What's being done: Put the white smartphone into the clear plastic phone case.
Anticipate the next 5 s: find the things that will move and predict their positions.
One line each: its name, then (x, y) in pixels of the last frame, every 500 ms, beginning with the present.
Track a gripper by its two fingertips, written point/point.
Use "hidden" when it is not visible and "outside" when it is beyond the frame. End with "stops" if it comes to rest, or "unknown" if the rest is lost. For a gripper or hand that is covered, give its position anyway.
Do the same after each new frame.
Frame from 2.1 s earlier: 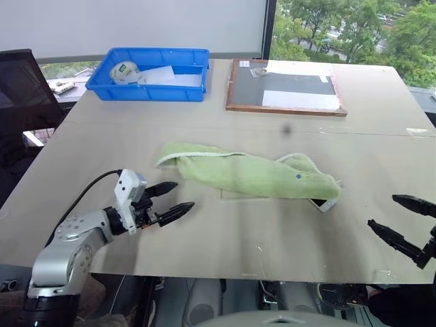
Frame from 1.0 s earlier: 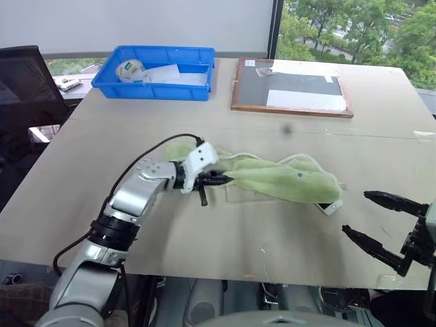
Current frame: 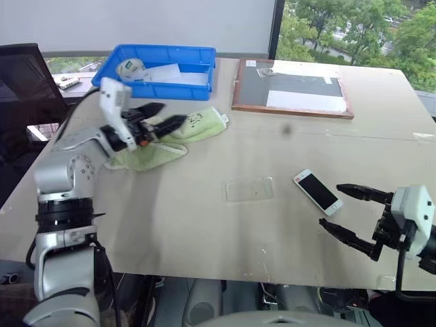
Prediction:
clear plastic phone case: (249, 190) (249, 190) (258, 202) (264, 210) (266, 206) (269, 205) (266, 199) (264, 185) (273, 186) (271, 186) (269, 185)
left gripper: (165, 104)/(187, 117) (240, 177)/(251, 201) (252, 188)/(256, 201) (259, 198)/(260, 204) (262, 204)/(263, 213) (266, 208)/(266, 219) (264, 206)/(264, 210) (261, 191)/(260, 195) (273, 187)/(273, 196) (261, 174)/(264, 197) (228, 165)/(236, 194)
right gripper: (336, 187)/(320, 221) (353, 196)/(333, 231) (353, 197)/(332, 232) (353, 196)/(331, 231) (351, 195)/(329, 230) (351, 198)/(329, 233) (350, 204)/(330, 240) (346, 198)/(325, 232) (343, 193)/(321, 222) (338, 185)/(315, 206) (329, 183)/(307, 198)

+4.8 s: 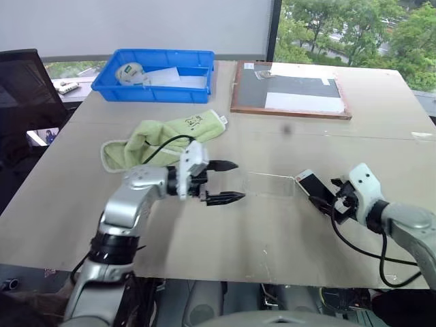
white smartphone: (319, 191) (319, 188) (322, 170) (285, 180) (277, 185) stops
left gripper: (238, 166)/(246, 195) (218, 163)/(227, 193) (220, 165)/(231, 194) (224, 162)/(234, 192) (217, 176)/(228, 206) (216, 177)/(227, 205) (214, 177)/(226, 205) (216, 176)/(226, 198) (220, 175)/(226, 186) (230, 178)/(231, 180) (236, 180)/(237, 182)
right gripper: (331, 181)/(309, 198) (327, 181)/(307, 196) (330, 163)/(312, 181) (289, 168)/(281, 192) (281, 172)/(275, 197) (278, 172)/(273, 197) (274, 171)/(271, 198) (269, 169)/(266, 190) (262, 166)/(260, 176) (275, 164)/(274, 167) (290, 168)/(288, 171)

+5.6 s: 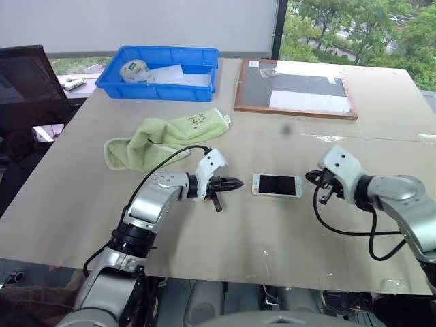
green towel: (163, 139) (159, 140) (157, 141) (157, 141) (153, 142) (161, 140) (157, 141) (157, 141) (151, 143) (154, 142) (155, 141)
clear plastic phone case: (273, 185) (268, 184) (263, 183) (266, 184) (260, 181) (270, 185) (270, 185) (268, 185) (263, 183) stops
white smartphone: (277, 185) (269, 183) (263, 182) (266, 183) (260, 180) (270, 185) (270, 185) (268, 184) (263, 183) stops
left gripper: (243, 182)/(243, 184) (251, 181)/(252, 183) (243, 175)/(243, 177) (236, 179)/(237, 181) (235, 178)/(236, 181) (244, 185)/(245, 187) (245, 183)/(246, 185) (243, 183)/(243, 185) (238, 182)/(238, 184) (237, 176)/(238, 178) (247, 177)/(248, 179)
right gripper: (307, 174)/(305, 176) (296, 184)/(294, 187) (290, 188)/(288, 191) (292, 189)/(291, 191) (285, 184)/(284, 187) (296, 187)/(295, 189) (302, 179)/(300, 182) (294, 181)/(293, 183) (287, 179)/(287, 182) (289, 175)/(288, 178) (287, 175)/(286, 178)

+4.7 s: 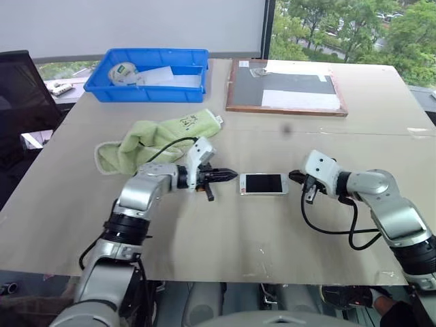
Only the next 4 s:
green towel: (155, 141) (155, 141) (155, 141) (155, 141) (155, 141) (157, 144) (159, 151) (151, 154) (148, 149)
clear plastic phone case: (264, 185) (264, 185) (267, 185) (273, 186) (272, 186) (271, 188) (268, 192) (264, 191) (268, 191)
white smartphone: (264, 184) (264, 184) (267, 184) (273, 185) (272, 185) (271, 188) (268, 191) (264, 190) (268, 190)
left gripper: (237, 173)/(238, 175) (242, 180)/(243, 182) (239, 181)/(240, 183) (255, 178)/(256, 181) (266, 181)/(266, 184) (263, 184)/(263, 187) (260, 189)/(260, 192) (263, 187)/(264, 190) (256, 158)/(264, 169)
right gripper: (290, 173)/(288, 176) (287, 175)/(286, 178) (281, 177)/(280, 180) (280, 179)/(278, 181) (290, 179)/(289, 182) (287, 185)/(286, 188) (285, 191)/(284, 193) (283, 185)/(279, 191) (299, 166)/(285, 184)

